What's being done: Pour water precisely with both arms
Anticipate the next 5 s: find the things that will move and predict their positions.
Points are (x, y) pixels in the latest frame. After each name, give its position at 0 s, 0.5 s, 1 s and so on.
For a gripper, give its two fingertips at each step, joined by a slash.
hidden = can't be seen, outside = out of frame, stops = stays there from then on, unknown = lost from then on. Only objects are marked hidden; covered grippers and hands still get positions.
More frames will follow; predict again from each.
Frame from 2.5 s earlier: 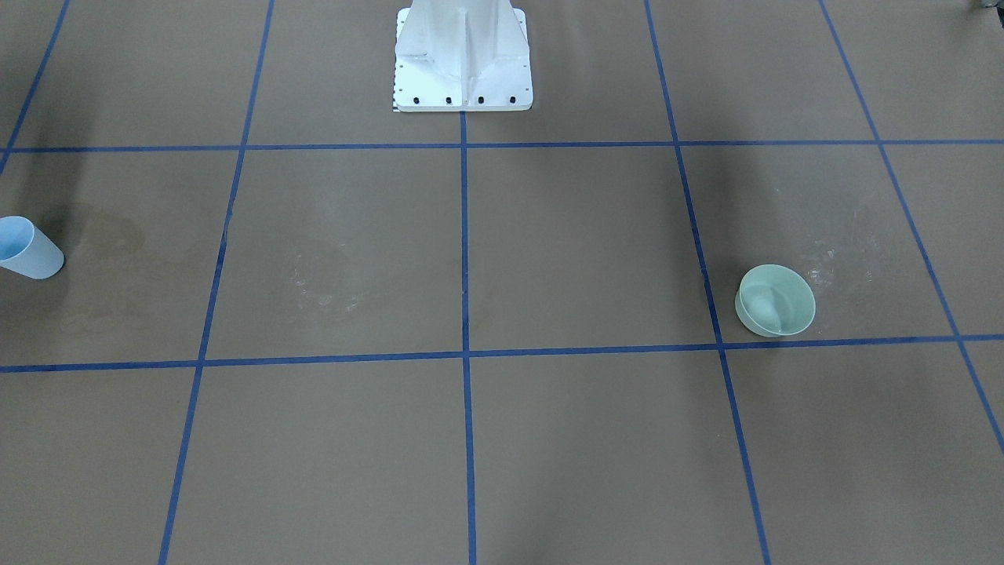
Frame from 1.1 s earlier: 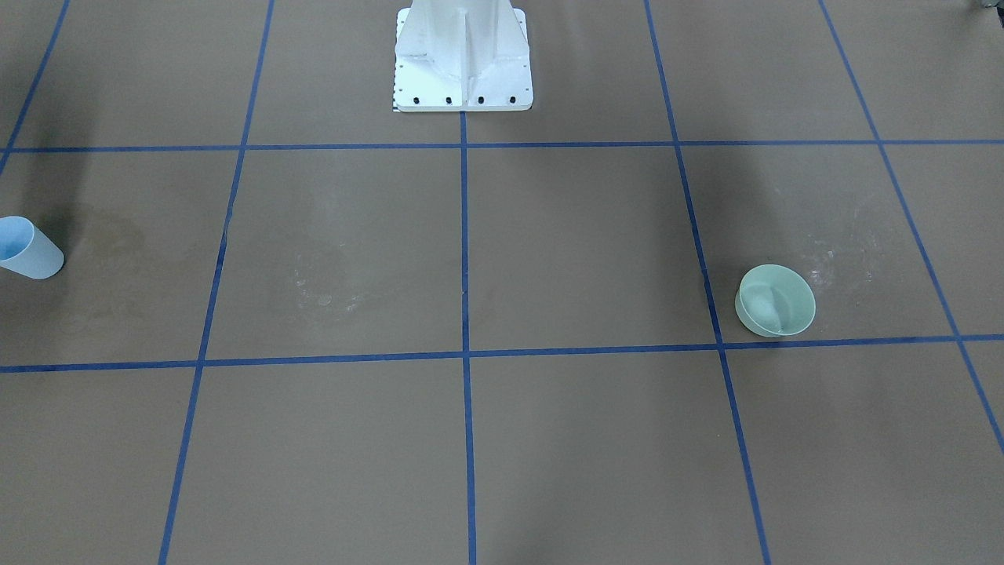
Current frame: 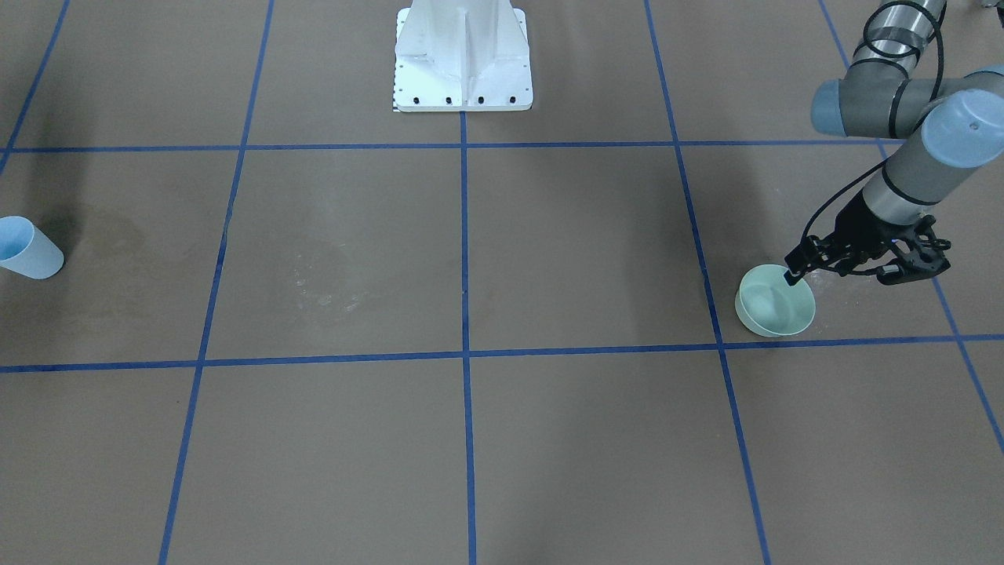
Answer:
pale green bowl: (775, 301) (775, 301) (775, 301) (779, 290) (732, 276) (618, 270) (504, 265) (467, 266) (462, 269) stops
robot's left gripper: (837, 272)/(790, 280) (828, 296)/(783, 303) (809, 301)/(793, 303) (806, 282)/(805, 282) (783, 279)/(782, 280) (612, 262)/(610, 263) (514, 243)/(513, 244) (495, 259)/(494, 259) (493, 258)/(484, 262) (554, 246)/(505, 264) (623, 235)/(562, 254)

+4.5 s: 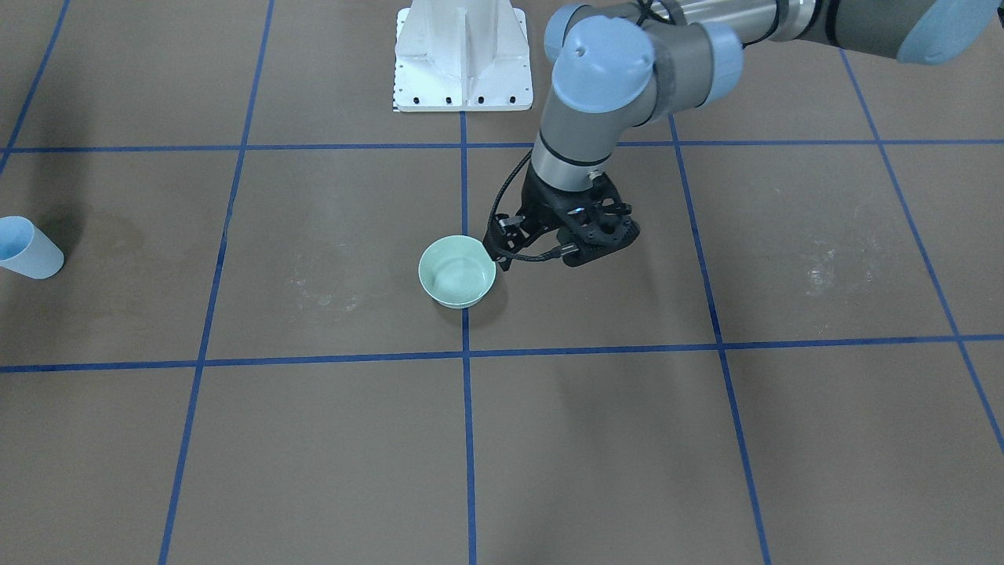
robot's left gripper: (557, 245)/(507, 264) (624, 235)/(563, 254) (640, 240)/(581, 260) (644, 239)/(585, 259) (643, 238)/(583, 258) (644, 239)/(585, 259) (645, 239)/(587, 259) (649, 240)/(591, 260) stops
robot's right gripper: outside outside outside outside outside (30, 191)/outside (50, 212)/outside (49, 226)/outside (51, 231)/outside (54, 241)/outside (57, 248)/outside

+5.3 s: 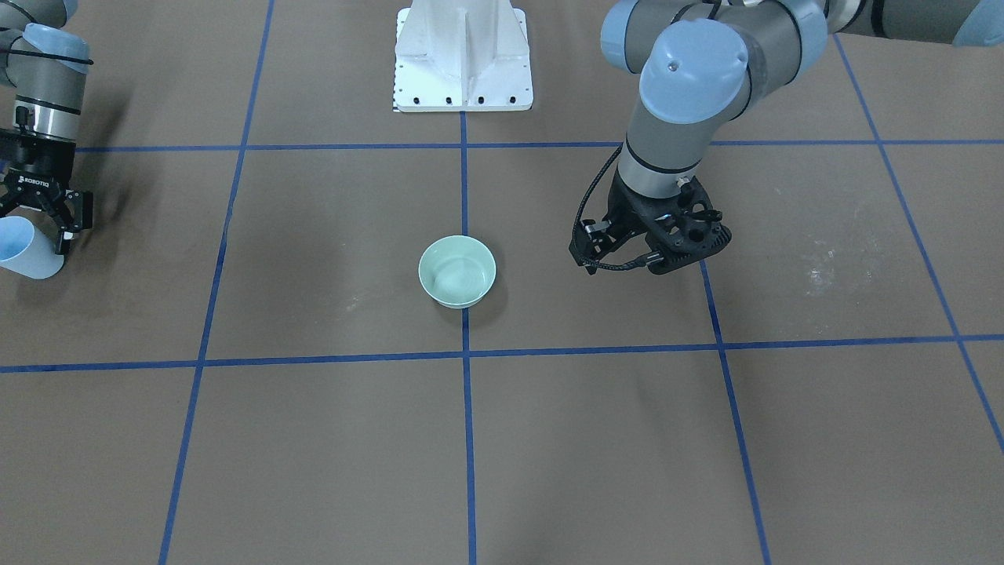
light blue cup: (27, 248) (27, 248) (27, 248) (26, 248) (23, 249) (13, 256) (3, 264) (64, 278) (125, 292) (216, 278) (309, 253)
robot's left gripper: (649, 246)/(592, 267) (649, 245)/(593, 267) (649, 245)/(593, 266) (649, 245)/(593, 266) (648, 245)/(592, 266) (648, 245)/(592, 265) (647, 244)/(591, 265) (647, 244)/(591, 265) (648, 243)/(591, 263) (671, 245)/(610, 259) (758, 249)/(692, 253)
robot's right gripper: (58, 252)/outside (55, 253)/outside (57, 258)/outside (58, 259)/outside (55, 260)/(2, 249) (44, 264)/(1, 254) (29, 274)/outside (63, 289)/(9, 293) (156, 296)/(105, 313) (245, 281)/(202, 306) (337, 248)/(300, 274)

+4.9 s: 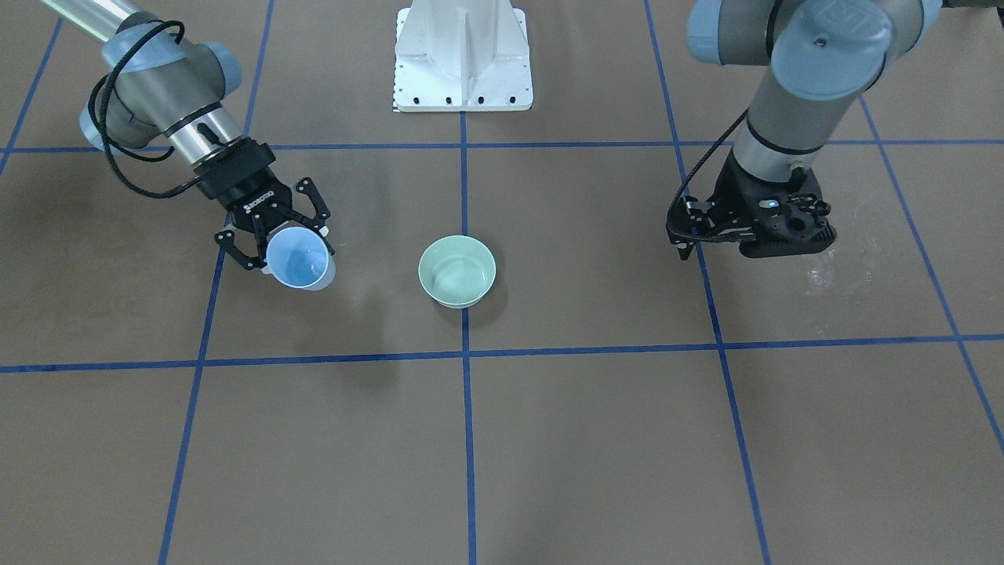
light blue cup: (300, 259) (366, 222) (412, 208) (426, 212) (432, 220) stops
robot's left gripper: (749, 248)/(684, 253) (791, 253)/(723, 256) (841, 259)/(769, 260) (863, 261)/(791, 262) (871, 261)/(798, 263) stops
robot's right gripper: (327, 255)/(289, 282) (383, 218)/(349, 242) (417, 200)/(389, 226) (420, 196)/(393, 223) (428, 197)/(400, 224) (434, 204)/(405, 229) (429, 202)/(401, 226) (437, 196)/(408, 220) (439, 195)/(410, 218) (432, 198)/(403, 219) (427, 197)/(398, 220)

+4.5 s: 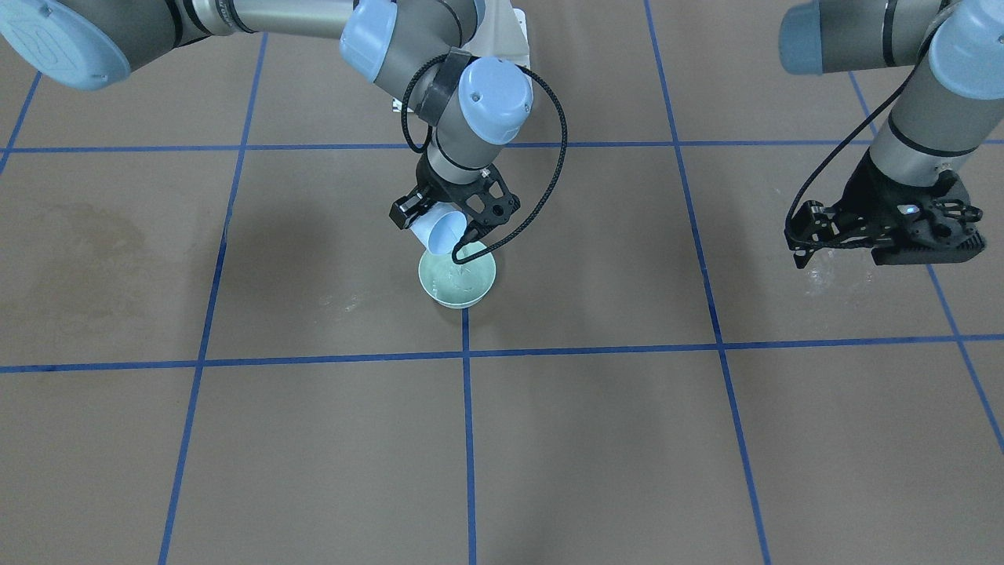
light blue cup: (439, 229) (434, 223) (429, 218) (386, 231) (333, 248) (275, 264) (156, 272) (62, 277) (94, 271) (121, 266) (134, 262)
robot's right gripper: (432, 198)/(403, 219) (427, 197)/(398, 219) (427, 191)/(399, 215) (419, 200)/(387, 225) (395, 230)/(353, 251) (310, 268)/(259, 277) (142, 281)/(90, 274) (102, 292)/(55, 279) (128, 286)/(83, 275) (157, 281)/(113, 271) (174, 275)/(130, 267)

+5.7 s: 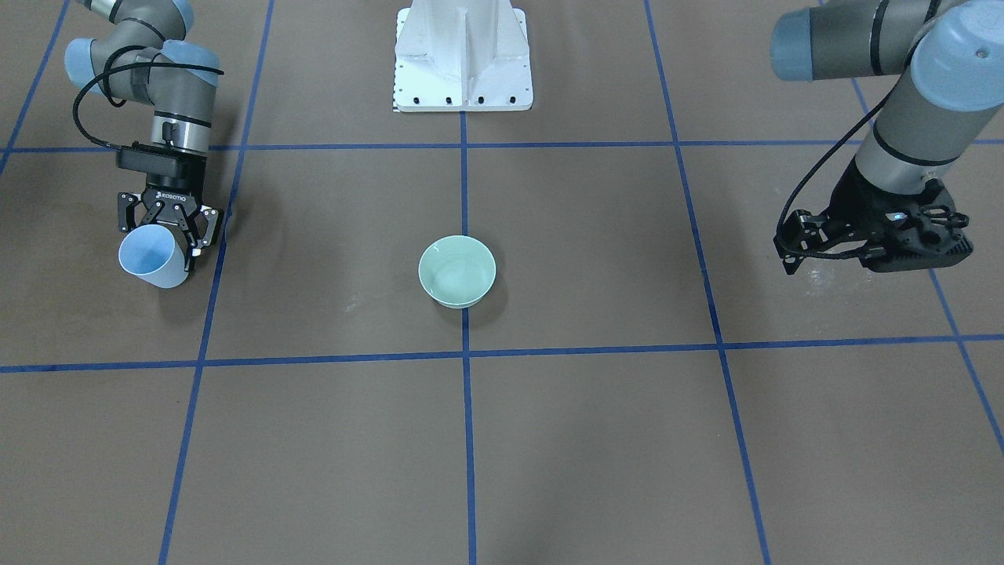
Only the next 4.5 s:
robot's left gripper: (859, 262)/(789, 268) (858, 262)/(789, 267) (858, 262)/(789, 268) (858, 261)/(788, 267) (857, 260)/(787, 265) (855, 259)/(786, 265) (783, 263)/(719, 265) (671, 251)/(612, 253) (587, 264)/(531, 266) (540, 272)/(487, 276)
robot's right gripper: (186, 269)/(142, 262) (193, 266)/(140, 258) (196, 262)/(138, 256) (190, 254)/(131, 248) (186, 235)/(127, 230) (173, 208)/(112, 205) (153, 193)/(86, 190) (86, 210)/(9, 206) outside outside

